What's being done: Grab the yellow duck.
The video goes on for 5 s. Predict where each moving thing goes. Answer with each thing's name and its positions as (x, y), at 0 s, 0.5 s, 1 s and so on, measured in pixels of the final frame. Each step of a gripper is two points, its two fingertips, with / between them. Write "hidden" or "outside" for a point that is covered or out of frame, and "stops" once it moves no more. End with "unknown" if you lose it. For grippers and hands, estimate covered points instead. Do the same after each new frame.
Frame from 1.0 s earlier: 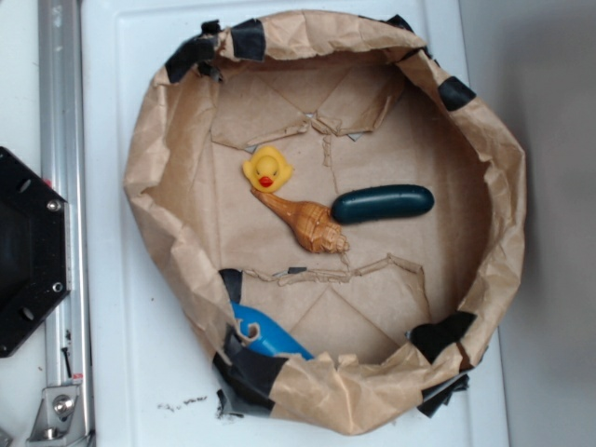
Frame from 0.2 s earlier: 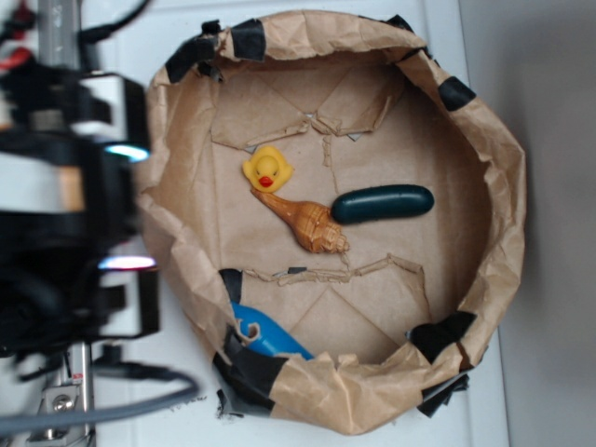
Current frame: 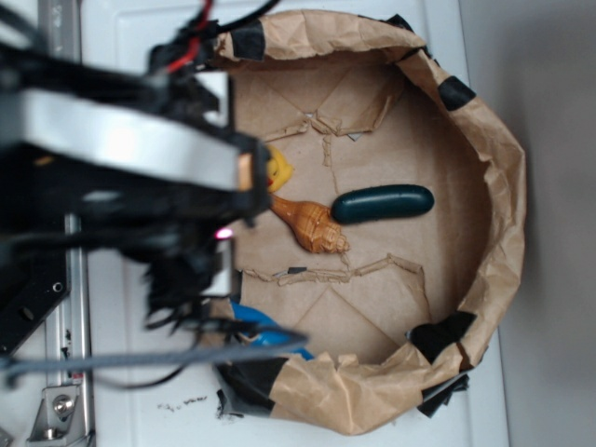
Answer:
robot's right gripper: (227, 106)/(230, 223) (284, 89)/(285, 183) (271, 122)/(266, 208) (277, 144)/(272, 226) (281, 151)/(274, 232) (280, 151)/(273, 232) (272, 137)/(268, 213) (259, 117)/(255, 190) (265, 136)/(262, 181) (272, 147)/(268, 192) (286, 143)/(282, 193)

